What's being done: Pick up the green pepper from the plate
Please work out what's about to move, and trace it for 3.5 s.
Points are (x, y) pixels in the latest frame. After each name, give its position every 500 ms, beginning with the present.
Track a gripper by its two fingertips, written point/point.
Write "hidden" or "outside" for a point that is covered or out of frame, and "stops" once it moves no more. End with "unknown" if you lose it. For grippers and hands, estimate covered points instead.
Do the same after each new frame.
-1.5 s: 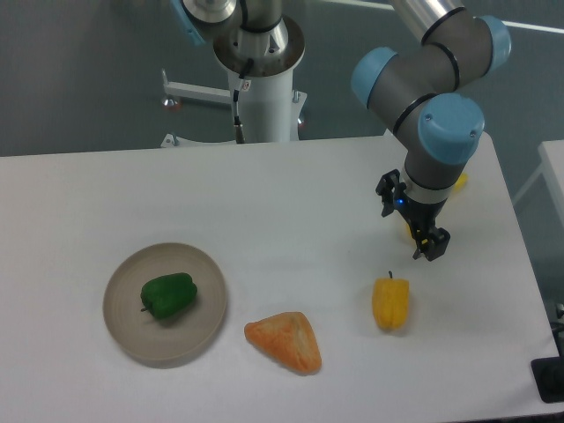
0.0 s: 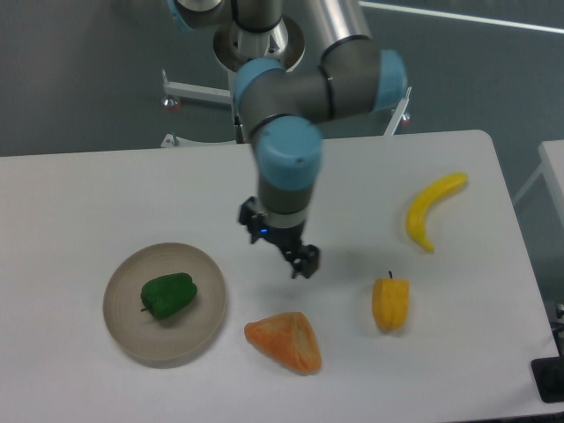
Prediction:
green pepper: (168, 295) (168, 295) (168, 295) (168, 297) (167, 298) (175, 290) (260, 256) (360, 225)
gripper: (295, 273)/(256, 242) (221, 289)/(186, 258) (193, 298)/(160, 265) (190, 303)/(158, 270) (176, 315)/(152, 291) (176, 298)/(168, 290) (268, 261)/(259, 254) (362, 229)/(356, 223)

